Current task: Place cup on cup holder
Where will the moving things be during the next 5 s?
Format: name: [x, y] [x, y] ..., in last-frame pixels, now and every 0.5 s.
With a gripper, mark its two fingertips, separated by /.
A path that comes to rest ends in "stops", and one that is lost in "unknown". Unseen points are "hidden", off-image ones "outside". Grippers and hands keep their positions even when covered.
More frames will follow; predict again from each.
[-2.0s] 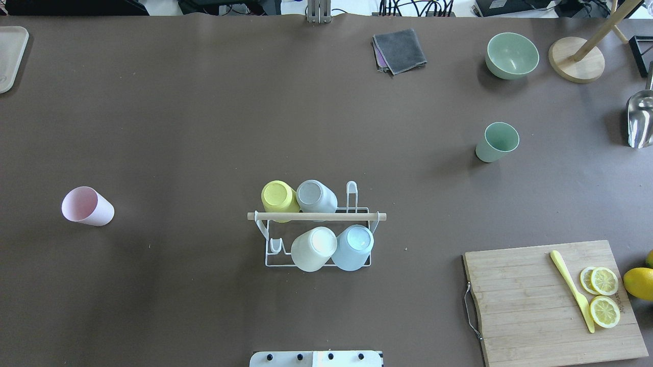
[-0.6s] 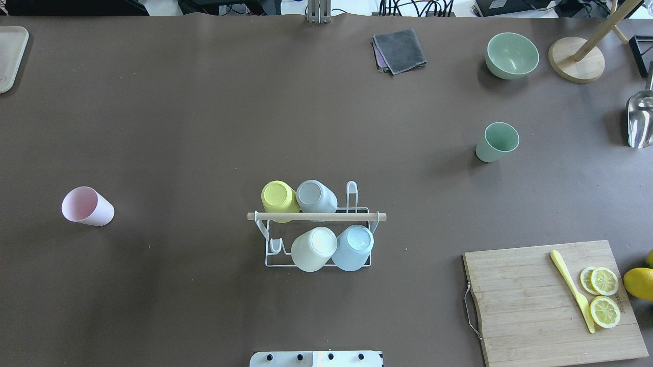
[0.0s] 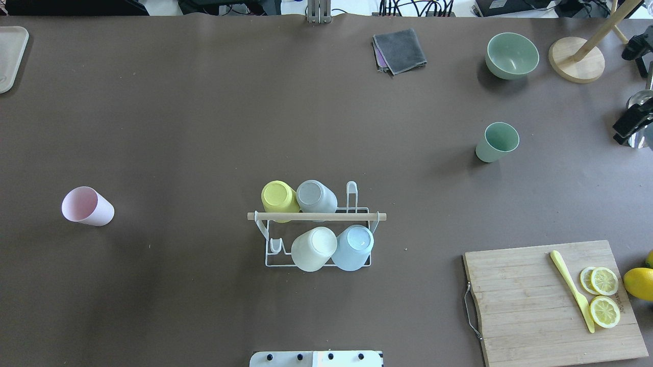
robot's left gripper: outside outside outside outside outside outside outside/[5, 108] [3, 110]/[42, 122] [36, 113]/[72, 121] [73, 145]/[107, 155] [82, 161]/[116, 171]
robot's right gripper: [618, 143]/outside [560, 150]/[592, 128] [516, 138]/[543, 114] [490, 132]/[509, 104] [475, 143]/[487, 112] [478, 153]/[482, 122] [486, 158]/[487, 126] [494, 159]/[493, 128] [499, 160]/[499, 129] stops

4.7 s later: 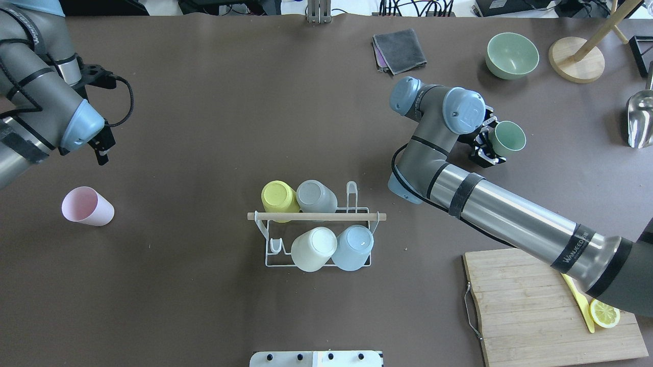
green cup: [505, 140] [506, 139] [508, 139] [507, 135] [510, 117] [523, 107] [563, 109] [598, 115] hidden [529, 126] [512, 120]
pink cup: [88, 207] [88, 207] [88, 207] [88, 207] [88, 207] [88, 207] [88, 207] [88, 207] [83, 208] [72, 191] hidden
robot's left gripper: [79, 156]/[113, 165] [86, 168]/[120, 178] [92, 179]/[125, 189] [101, 187]/[133, 197] [99, 197]/[129, 209] [90, 200]/[120, 213] [89, 202]/[119, 215] [89, 205]/[118, 217] [89, 210]/[112, 219] [80, 195]/[103, 207] [78, 161]/[103, 175]
robot's right gripper: [501, 160]/[501, 129] [503, 159]/[502, 129] [504, 160]/[503, 129] [502, 157]/[502, 133] [504, 139]/[504, 116] [517, 127]/[522, 102] [545, 125]/[553, 98] [573, 140]/[584, 113] [560, 141]/[571, 118] [530, 145]/[539, 123] [490, 141]/[497, 121]

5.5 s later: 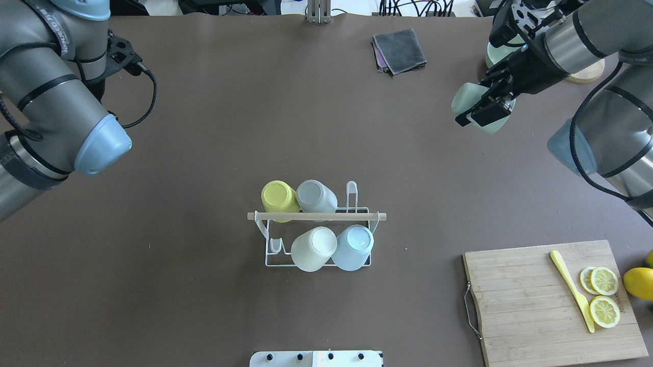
green cup: [482, 108] [443, 116] [405, 124] [370, 132] [360, 140] [351, 148] [343, 160] [346, 165] [347, 168] [347, 177] [349, 184]
pink cup: hidden hidden hidden [190, 85] [213, 111] [233, 152] [248, 215] [260, 226] [269, 229] [276, 233] [276, 238]
robot's left gripper: [78, 118]/[102, 138] [105, 88]/[132, 108] [154, 66]/[181, 83] [196, 74]/[220, 91] [227, 97]/[247, 118] [242, 140]/[262, 165] [254, 191]/[275, 218] [266, 202]/[288, 229] [273, 205]/[295, 231] [280, 208]/[301, 233] [279, 209]/[300, 234]
robot's right gripper: [457, 122]/[465, 100] [431, 101]/[441, 78] [383, 102]/[397, 81] [340, 138]/[357, 118] [331, 148]/[350, 129] [324, 151]/[344, 131] [320, 163]/[340, 143] [322, 168]/[342, 148] [324, 171]/[344, 151] [321, 180]/[341, 160] [320, 182]/[340, 162]

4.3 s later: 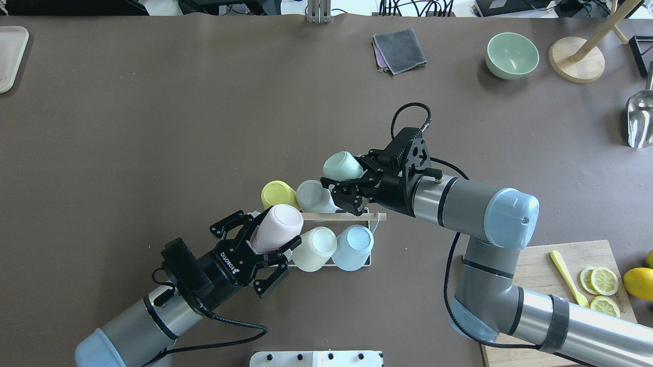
green cup: [346, 174] [348, 181] [351, 188] [353, 194] stops
pink cup: [276, 231] [276, 236] [277, 241] stops
robot's left gripper: [279, 207]/[300, 233] [280, 208]/[301, 233] [278, 209]/[300, 234] [268, 201]/[299, 237] [265, 174]/[299, 212] [255, 113]/[288, 149] [219, 87]/[246, 118] [171, 98]/[200, 121] [128, 131]/[160, 149] [46, 140]/[85, 150] outside/[4, 156]
robot's right gripper: [323, 176]/[343, 156] [320, 182]/[340, 162] [319, 185]/[344, 160] [319, 187]/[346, 159] [319, 185]/[346, 157] [330, 167]/[357, 140] [379, 140]/[402, 108] [430, 144]/[459, 112] [515, 136]/[545, 105] [607, 126]/[647, 103] outside

